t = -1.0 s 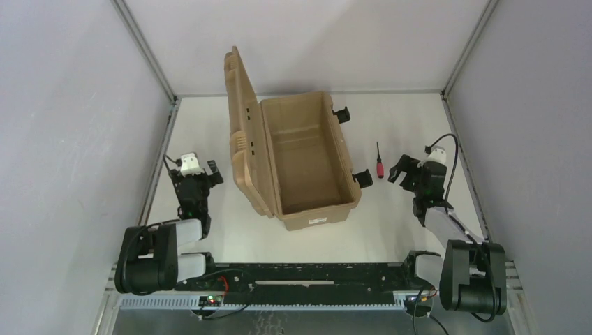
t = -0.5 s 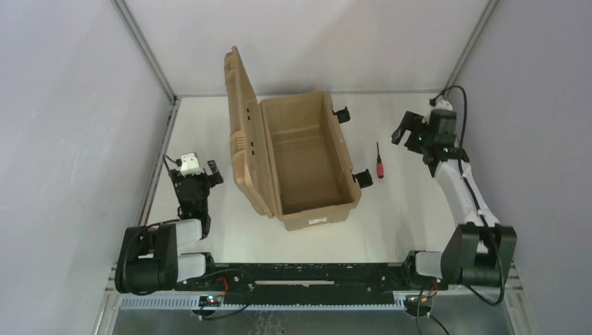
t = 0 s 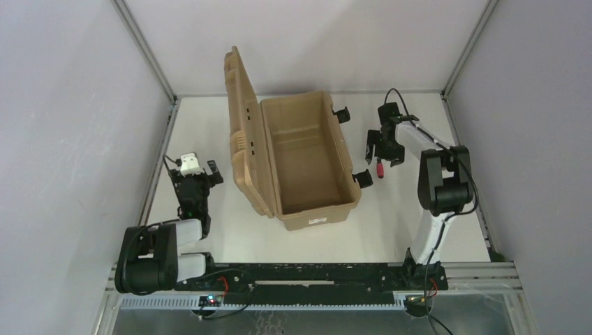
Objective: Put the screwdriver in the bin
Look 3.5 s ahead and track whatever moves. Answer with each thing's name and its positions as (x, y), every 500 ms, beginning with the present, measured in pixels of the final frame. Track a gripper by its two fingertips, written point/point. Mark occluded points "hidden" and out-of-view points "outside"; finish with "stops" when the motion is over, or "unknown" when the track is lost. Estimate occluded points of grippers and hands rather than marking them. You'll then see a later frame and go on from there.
red-handled screwdriver: (379, 161) (379, 161) (388, 140) (335, 98) (313, 139) (303, 163) stops
right gripper: (368, 163)/(392, 166) (376, 167)/(384, 167) (387, 146)/(394, 146) (332, 113)/(340, 113) (311, 148)/(319, 147) (301, 167)/(311, 164) (296, 160)/(314, 158) (308, 127)/(327, 124)

